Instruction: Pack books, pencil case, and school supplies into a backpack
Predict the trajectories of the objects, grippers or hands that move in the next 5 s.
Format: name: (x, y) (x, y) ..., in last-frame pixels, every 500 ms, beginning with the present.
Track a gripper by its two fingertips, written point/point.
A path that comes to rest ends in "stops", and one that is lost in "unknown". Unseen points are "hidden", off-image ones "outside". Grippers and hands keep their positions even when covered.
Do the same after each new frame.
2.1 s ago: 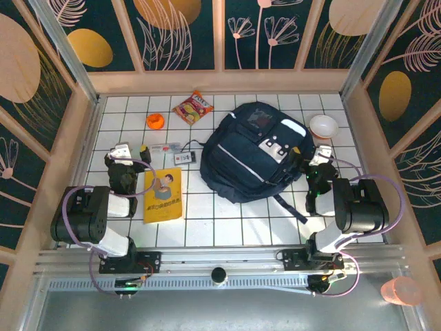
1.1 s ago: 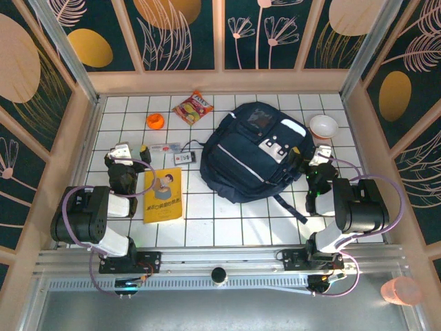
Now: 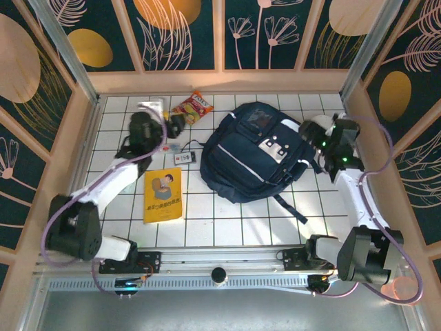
navy blue backpack: (256, 152) (256, 152) (249, 157) (243, 155) (243, 155) (243, 155) (241, 154) (235, 150) (227, 146) stops
robot's left gripper: (170, 114)/(183, 114) (215, 140)/(224, 140) (212, 162)/(217, 163) (212, 164)/(223, 167) (243, 155)/(249, 171) (259, 164)/(262, 182) (258, 168)/(258, 168) (237, 142)/(237, 142) (229, 132)/(229, 132) stops
robot's right gripper: (305, 126)/(323, 136) (292, 167)/(302, 178) (279, 157)/(289, 167) (275, 137)/(287, 147) (286, 150)/(297, 162) (284, 165)/(293, 178) (288, 160)/(300, 171) (285, 154)/(301, 152) (273, 167)/(284, 159) (264, 164)/(273, 154) (269, 157)/(273, 153)

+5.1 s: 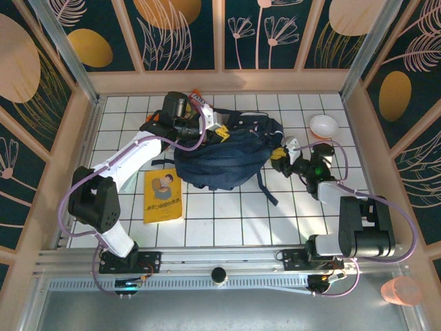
navy blue backpack: (226, 148) (225, 147) (222, 143) (223, 145) (225, 145) (224, 144) (224, 141) (224, 138) (224, 138) (225, 138) (229, 139)
red snack bag: (192, 107) (190, 106) (187, 103) (187, 103) (187, 103) (185, 102) (181, 101) stops
robot's left gripper: (230, 135)/(230, 135) (228, 130)/(228, 130) (229, 125)/(229, 125) (234, 128)/(234, 128) (237, 128)/(237, 128) (235, 124)/(235, 125) (240, 126)/(240, 127) (246, 125)/(246, 125) (245, 119)/(246, 119) (250, 122)/(250, 122) (249, 120)/(250, 120)
robot's right gripper: (269, 156)/(273, 151) (272, 154)/(272, 153) (266, 154)/(266, 154) (259, 157)/(259, 157) (255, 160)/(257, 159) (260, 156)/(260, 156) (251, 161)/(251, 161) (242, 164)/(242, 164) (236, 164)/(236, 164) (250, 149)/(262, 158) (261, 146)/(269, 155)

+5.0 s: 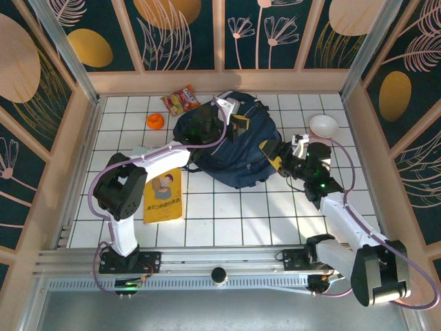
robot's left gripper: (249, 120)/(250, 120) (254, 126)/(254, 126) (224, 123)/(230, 127) (216, 165)/(222, 166) (220, 176)/(227, 176) (214, 171)/(222, 171) (213, 170)/(216, 170) (214, 172)/(214, 172) (223, 176)/(223, 176) (211, 171)/(211, 171) (214, 175)/(214, 175)
robot's right gripper: (261, 146)/(269, 156) (257, 144)/(259, 146) (248, 145)/(248, 145) (241, 142)/(241, 142) (235, 141)/(235, 142) (229, 142)/(229, 142) (226, 143)/(227, 144) (228, 147)/(229, 147) (233, 146)/(234, 147) (241, 146)/(241, 146) (237, 145)/(242, 148)

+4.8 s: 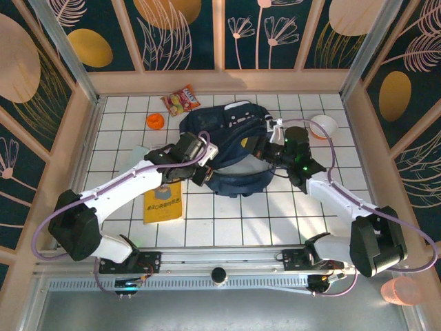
navy blue backpack: (229, 147) (229, 148) (232, 148) (236, 157) (241, 154) (242, 150) (242, 147) (242, 143) stops
yellow book: (163, 195) (163, 195) (163, 195) (163, 195) (163, 195) (163, 195) (163, 195) (163, 195) (163, 195) (165, 195) (177, 194)
robot's left gripper: (209, 173)/(209, 173) (218, 174)/(218, 174) (201, 170)/(201, 170) (184, 149)/(184, 149) (182, 129)/(196, 129) (193, 158)/(201, 154) (197, 146)/(206, 141) (166, 172)/(175, 163) (145, 196)/(154, 186) (146, 199)/(155, 191) (158, 199)/(164, 191)
robot's right gripper: (243, 141)/(243, 142) (232, 151)/(236, 154) (244, 141)/(245, 141) (253, 124)/(253, 124) (256, 129)/(256, 129) (253, 141)/(254, 142) (247, 163)/(257, 170) (244, 167)/(257, 171) (194, 187)/(206, 186) (182, 189)/(193, 186) (190, 183)/(200, 180)

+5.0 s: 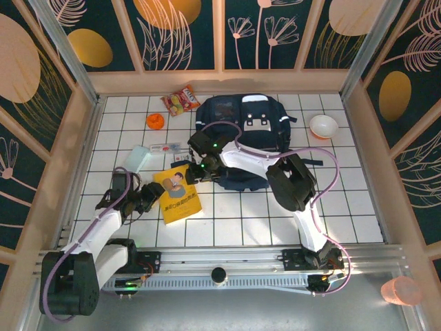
yellow book: (177, 194) (177, 193) (178, 192) (177, 186) (175, 175) (186, 135) (206, 120) (216, 114) (223, 114) (241, 127) (235, 158)
ID card holder with lanyard: (185, 158) (185, 158) (185, 158) (183, 156) (180, 151) hidden (178, 149) (178, 149) (178, 149) (178, 149) hidden
robot's left gripper: (158, 198)/(164, 191) (158, 202)/(164, 195) (163, 202)/(169, 195) (167, 197)/(172, 192) (168, 183)/(170, 182) (172, 138)/(173, 138) (195, 124)/(196, 125) (203, 118)/(203, 119) (205, 118)/(205, 120) (193, 112)/(202, 124) (212, 138)/(214, 158)
robot's right gripper: (190, 183)/(200, 180) (193, 191)/(195, 191) (195, 191)/(195, 191) (195, 190)/(195, 190) (194, 184)/(198, 184) (220, 132)/(227, 130) (233, 125)/(245, 115) (232, 127)/(237, 120) (231, 131)/(232, 130) (256, 142)/(258, 139) (251, 169)/(252, 166)

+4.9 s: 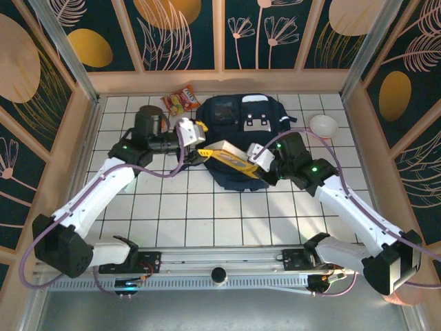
yellow book: (233, 159) (242, 154) (251, 149) (270, 145) (288, 142) (300, 141) (309, 147) (318, 152) (302, 153) (279, 152) (265, 151)
robot's left gripper: (207, 131)/(212, 151) (215, 152)/(216, 159) (224, 148)/(224, 149) (228, 145)/(227, 147) (231, 129)/(237, 148) (245, 147)/(247, 167) (244, 156)/(244, 156) (243, 136)/(243, 136) (250, 117)/(250, 117) (253, 115)/(253, 115) (254, 115)/(254, 115)
robot's right gripper: (253, 167)/(254, 164) (248, 168)/(249, 164) (268, 158)/(277, 146) (269, 157)/(270, 153) (298, 140)/(301, 140) (306, 148)/(309, 149) (311, 152)/(313, 154) (327, 154)/(330, 156) (310, 157)/(311, 160) (276, 164)/(277, 166) (268, 153)/(268, 155)

